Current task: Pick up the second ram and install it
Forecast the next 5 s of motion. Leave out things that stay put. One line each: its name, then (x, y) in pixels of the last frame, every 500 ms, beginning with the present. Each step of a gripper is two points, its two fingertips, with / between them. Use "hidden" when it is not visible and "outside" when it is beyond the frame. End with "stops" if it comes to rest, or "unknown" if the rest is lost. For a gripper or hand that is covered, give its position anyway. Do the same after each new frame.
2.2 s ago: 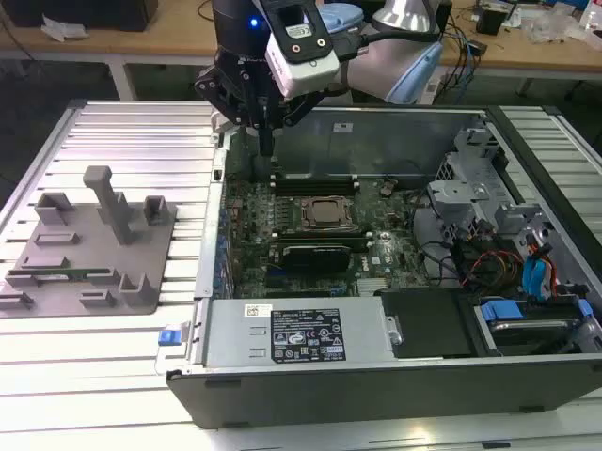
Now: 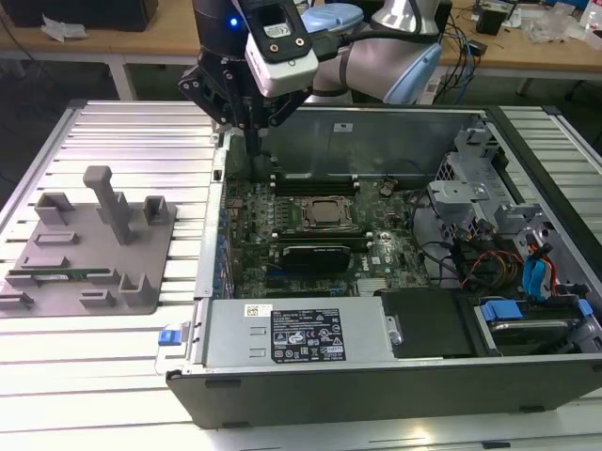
gripper: (251, 168)/(251, 168) (246, 168)/(246, 168) (240, 168)/(240, 168) (230, 168)/(230, 168) (220, 168)/(220, 168) (206, 168)/(206, 168) (199, 169)/(199, 169) (190, 169)/(190, 169) (182, 169)/(182, 169) (171, 169)/(171, 169) (159, 169)/(159, 169)

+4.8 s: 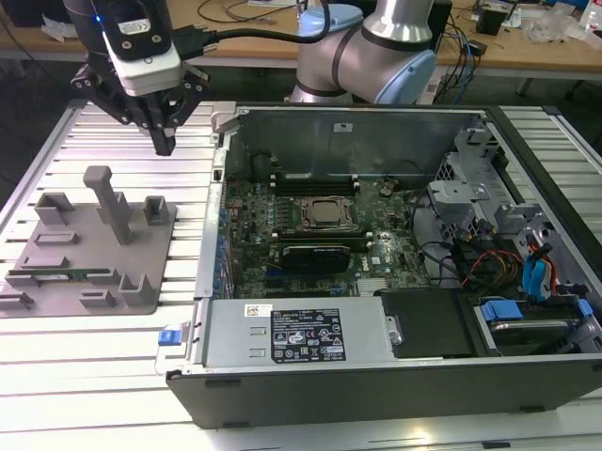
gripper: (165, 169)/(165, 169) (152, 169)/(152, 169) (139, 169)/(139, 169) (123, 170)/(123, 170) (109, 173)/(109, 173) (93, 175)/(93, 175) (81, 177)/(81, 177) (69, 179)/(69, 179) (58, 182)/(58, 182) (47, 188)/(47, 188) (37, 192)/(37, 192)

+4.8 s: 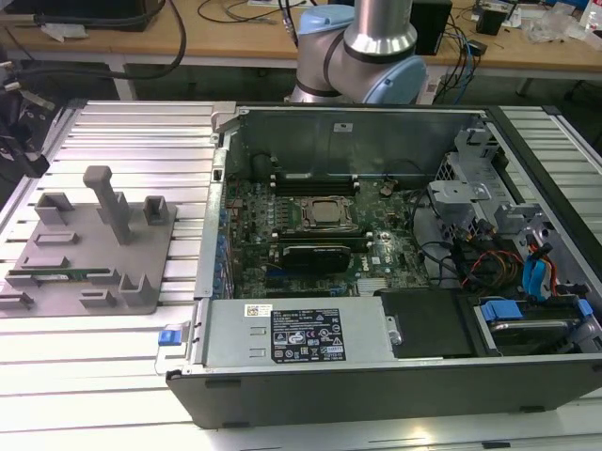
gripper: (41, 191)/(41, 191) (30, 195)/(30, 195) (23, 198)/(23, 198) (21, 204)/(21, 204) (23, 214)/(23, 214) stops

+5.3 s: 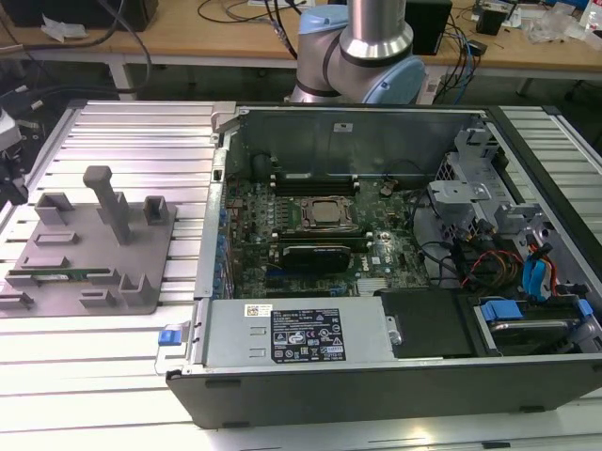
gripper: (21, 217)/(21, 217) (20, 217)/(20, 217) (19, 218)/(19, 218) (18, 218)/(18, 218) (17, 219)/(17, 219) (16, 220)/(16, 220) (16, 221)/(16, 221) (16, 223)/(16, 223) (16, 226)/(16, 226) (18, 230)/(18, 230) (19, 235)/(19, 235)

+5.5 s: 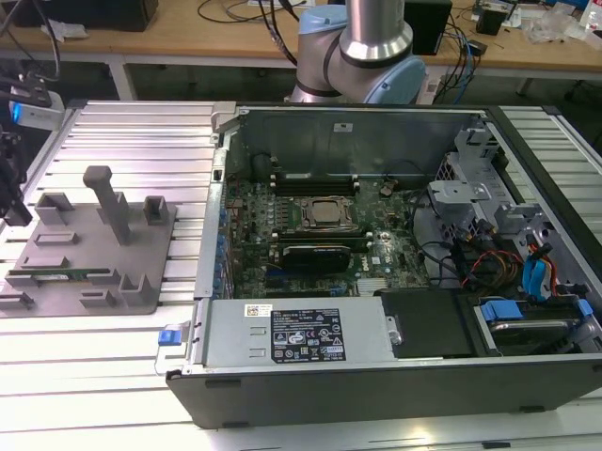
gripper: (22, 239)/(22, 239) (23, 241)/(23, 241) (25, 245)/(25, 245) (28, 254)/(28, 254) (30, 262)/(30, 262) (34, 270)/(34, 270) (40, 273)/(40, 273) (40, 273)/(40, 274) (43, 266)/(36, 282) (46, 269)/(39, 285) (47, 271)/(40, 287)

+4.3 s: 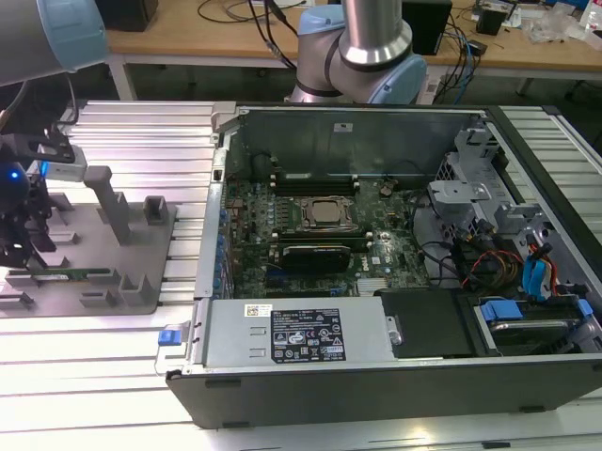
gripper: (44, 267)/(38, 283) (46, 270)/(40, 286) (49, 274)/(42, 289) (51, 279)/(46, 294) (50, 280)/(46, 296) (51, 279)/(47, 295) (50, 282)/(47, 292) (50, 284)/(47, 293) (49, 287)/(47, 291) stops

